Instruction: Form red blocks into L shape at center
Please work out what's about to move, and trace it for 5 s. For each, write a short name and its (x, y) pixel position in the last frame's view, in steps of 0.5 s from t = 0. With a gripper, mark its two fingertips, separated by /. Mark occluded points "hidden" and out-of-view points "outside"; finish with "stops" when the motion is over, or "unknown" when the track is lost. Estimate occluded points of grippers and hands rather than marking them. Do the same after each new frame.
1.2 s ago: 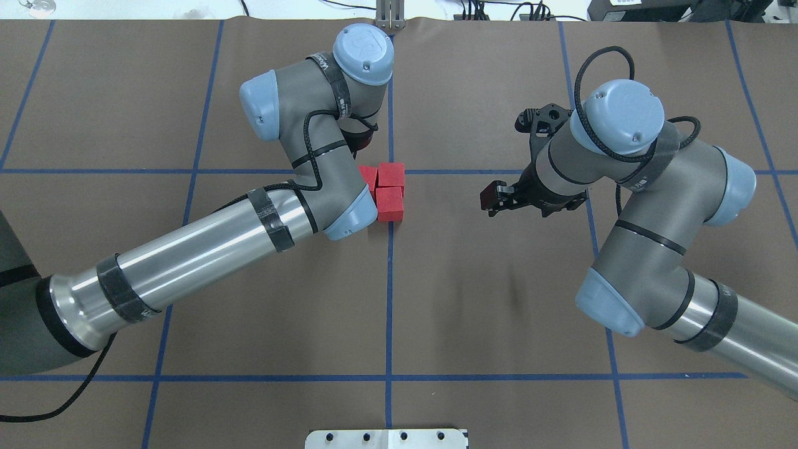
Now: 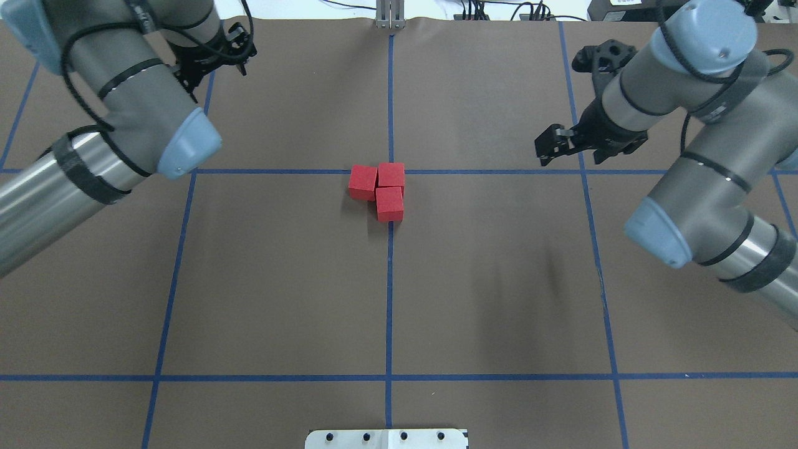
robot's left gripper: (197, 99)/(241, 74) (69, 111)/(128, 103) outside outside outside outside outside stops
robot's right gripper: (542, 162)/(592, 160) (684, 127)/(735, 118) outside outside outside outside outside outside stops

